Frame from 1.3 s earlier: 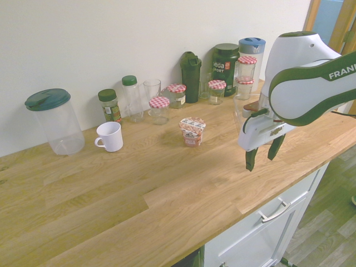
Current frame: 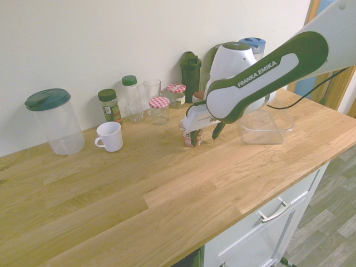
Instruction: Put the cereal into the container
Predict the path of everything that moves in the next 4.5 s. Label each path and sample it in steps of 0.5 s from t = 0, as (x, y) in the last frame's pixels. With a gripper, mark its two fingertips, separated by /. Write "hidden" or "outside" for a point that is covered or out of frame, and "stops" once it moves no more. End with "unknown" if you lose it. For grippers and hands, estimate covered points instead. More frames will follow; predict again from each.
small cereal cup: (192, 132) (190, 132) (187, 132) (197, 119) (206, 107) (218, 97) (239, 103) (259, 108) (262, 111) (261, 113)
robot gripper: (194, 146)/(214, 139) (181, 144)/(201, 137) (179, 144)/(197, 135) (188, 131)/(206, 122) (198, 117)/(215, 109) (210, 107)/(227, 100) (230, 113)/(247, 106) (251, 118)/(267, 112) (254, 121)/(270, 115) (253, 123)/(268, 118)

